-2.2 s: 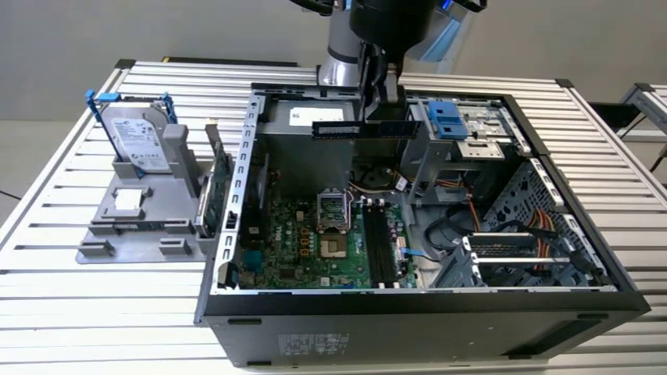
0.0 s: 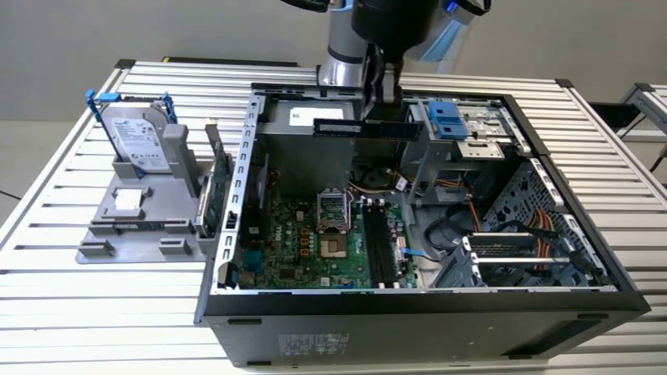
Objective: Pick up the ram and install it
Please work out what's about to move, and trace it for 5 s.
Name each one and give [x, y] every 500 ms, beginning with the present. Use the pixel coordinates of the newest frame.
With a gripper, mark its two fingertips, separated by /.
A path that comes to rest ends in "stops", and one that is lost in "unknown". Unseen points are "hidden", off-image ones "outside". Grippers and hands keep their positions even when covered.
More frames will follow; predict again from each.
RAM stick: [368, 129] [370, 130] [372, 130] [375, 130] [379, 129] [382, 130] [385, 131] [389, 131] [392, 133] stops
gripper: [368, 132]/[368, 132] [371, 132]/[371, 132] [373, 132]/[373, 132] [376, 132]/[376, 132] [379, 132]/[379, 132] [383, 132]/[383, 132] [387, 133]/[387, 133] [391, 134]/[391, 134] [393, 137]/[393, 137] stops

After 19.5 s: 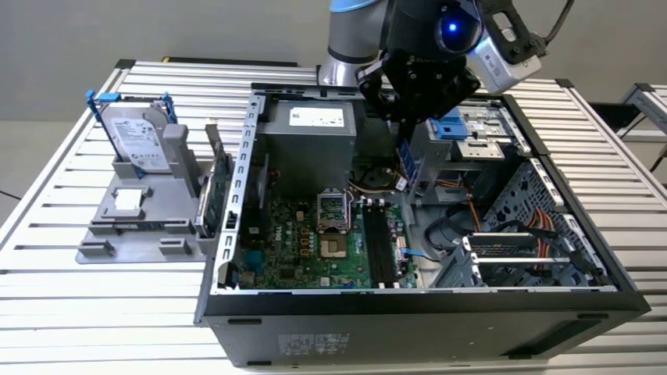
RAM stick: [402, 142] [402, 142] [402, 143] [402, 145] [401, 147] [400, 150] [400, 152] [399, 155] [399, 157] [398, 159] [397, 162]
gripper: [400, 143]/[400, 143] [400, 143]/[400, 143] [400, 144]/[400, 144] [399, 145]/[399, 145] [399, 147]/[399, 147] [398, 149]/[398, 149] [398, 151]/[398, 151] [397, 154]/[397, 154] [397, 156]/[397, 156] stops

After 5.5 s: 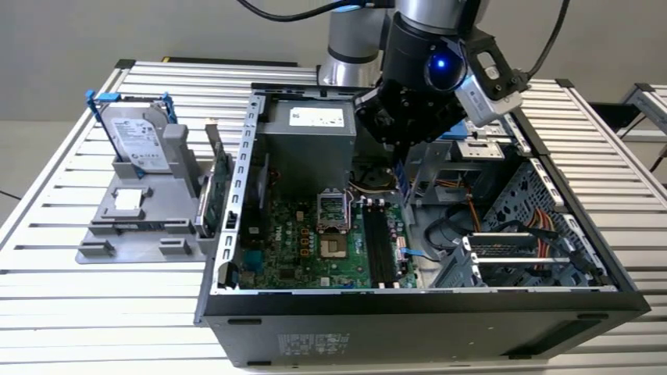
RAM stick: [397, 165] [396, 167] [396, 170] [395, 172] [394, 173] [394, 174] [394, 175] [394, 176] stops
gripper: [395, 163]/[395, 163] [395, 164]/[395, 164] [395, 166]/[395, 166] [394, 168]/[394, 168] [394, 169]/[394, 169] [394, 170]/[394, 170] [393, 171]/[393, 171] stops

